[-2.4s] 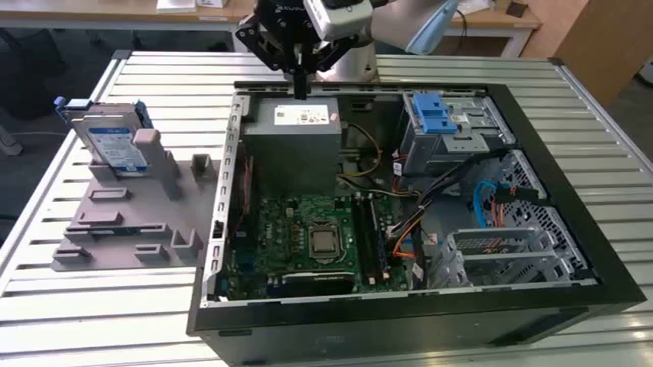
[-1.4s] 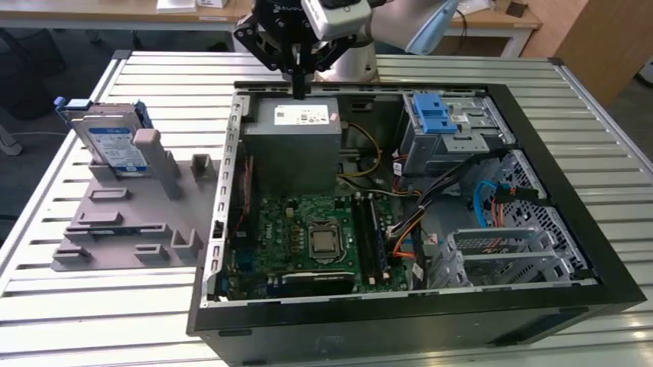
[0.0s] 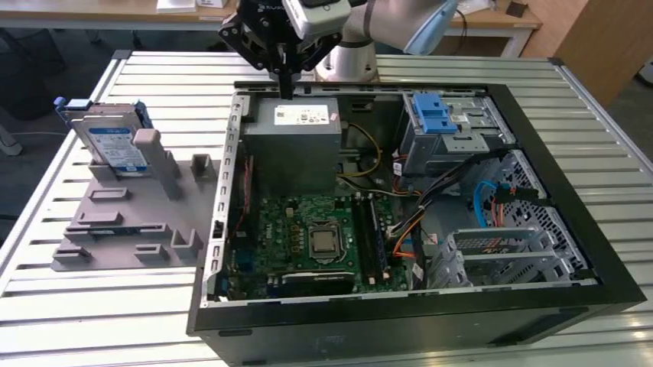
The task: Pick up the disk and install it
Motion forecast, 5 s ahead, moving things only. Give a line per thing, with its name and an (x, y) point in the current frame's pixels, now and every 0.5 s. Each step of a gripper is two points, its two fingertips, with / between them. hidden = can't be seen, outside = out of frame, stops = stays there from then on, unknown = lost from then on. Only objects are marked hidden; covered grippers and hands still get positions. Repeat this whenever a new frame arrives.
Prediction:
gripper: (287, 96)/(286, 96) (282, 96)/(281, 96) (278, 96)/(277, 96) (274, 95)/(274, 95) (269, 95)/(268, 95) (263, 95)/(262, 95) (256, 95)/(255, 95) (250, 93)/(249, 93) (245, 91)/(245, 91) (240, 89)/(240, 89) (232, 88)/(232, 88)

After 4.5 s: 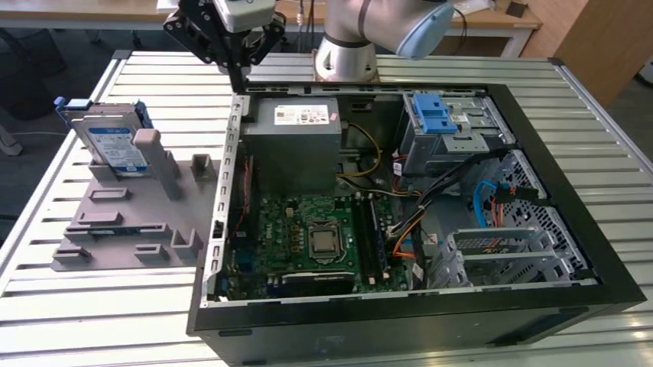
gripper: (240, 89)/(240, 89) (232, 88)/(232, 88) (222, 88)/(222, 88) (217, 88)/(216, 88) (212, 88)/(211, 88) (207, 88)/(207, 88) (204, 88)/(203, 88) (202, 88)/(201, 88) (194, 88)/(194, 88) (189, 88)/(189, 88) (184, 87)/(183, 87)

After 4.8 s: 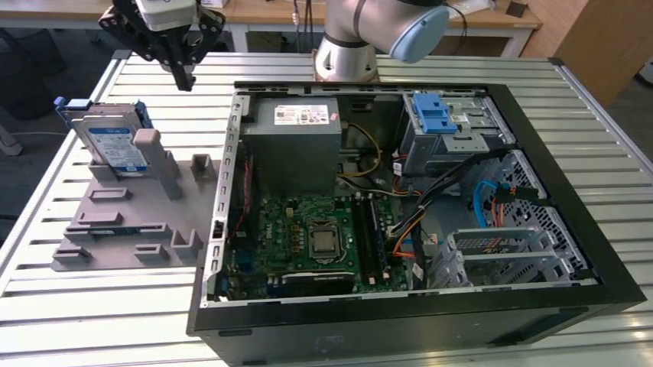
gripper: (186, 88)/(186, 88) (181, 87)/(180, 87) (176, 87)/(175, 87) (170, 87)/(170, 87) (166, 86)/(165, 86) (162, 86)/(161, 86) (158, 85)/(158, 85) (155, 85)/(154, 85) (151, 84)/(150, 84) (147, 83)/(146, 83) (143, 82)/(143, 82)

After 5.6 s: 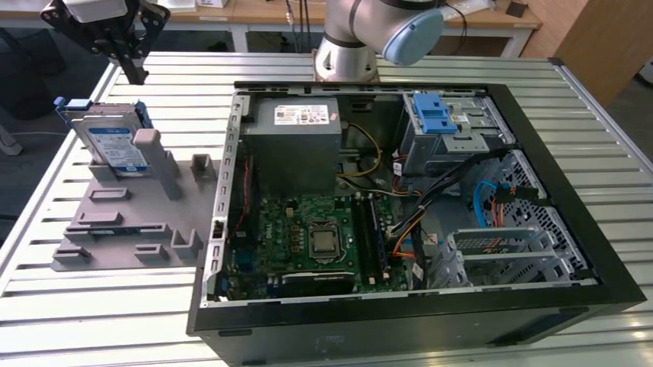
gripper: (138, 81)/(138, 81) (134, 81)/(133, 81) (130, 80)/(129, 80) (125, 80)/(125, 80) (121, 80)/(120, 80) (116, 79)/(116, 79) (112, 79)/(111, 79) (106, 79)/(106, 79) (103, 79)/(102, 79) (97, 79)/(97, 79) (90, 80)/(90, 80)

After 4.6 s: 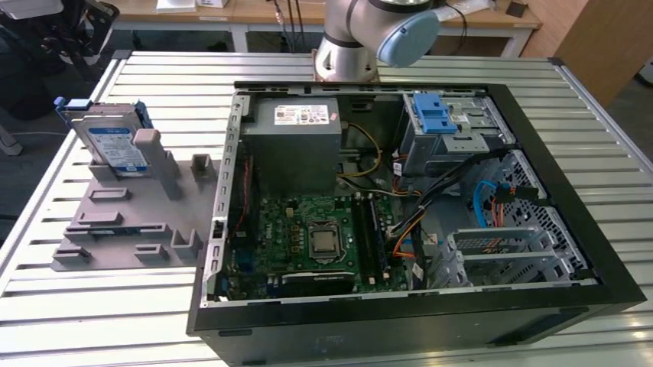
gripper: (95, 79)/(95, 79) (89, 80)/(89, 80) (86, 80)/(85, 80) (80, 81)/(79, 81) (74, 81)/(74, 81) (70, 82)/(69, 82) (65, 82)/(65, 82) (61, 82)/(61, 82) stops

